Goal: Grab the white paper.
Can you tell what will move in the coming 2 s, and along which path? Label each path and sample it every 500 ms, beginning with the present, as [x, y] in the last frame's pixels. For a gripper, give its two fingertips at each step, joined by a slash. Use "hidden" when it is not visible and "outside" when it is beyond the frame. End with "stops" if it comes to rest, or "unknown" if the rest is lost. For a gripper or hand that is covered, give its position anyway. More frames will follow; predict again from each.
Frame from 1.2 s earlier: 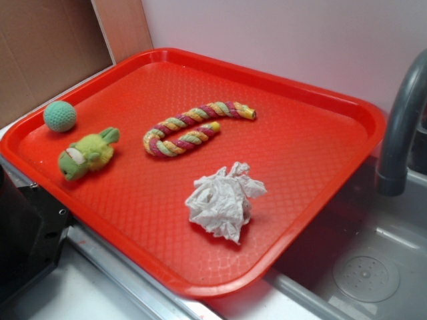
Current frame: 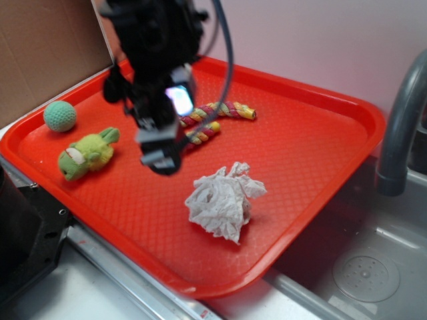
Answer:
crumpled white paper: [223, 201] [223, 202] [223, 202] [171, 118] [139, 68]
black robot gripper: [167, 168]/[186, 120] [188, 199]/[204, 159] [209, 231]/[222, 199] [166, 142]/[174, 116] [139, 89]/[145, 67]

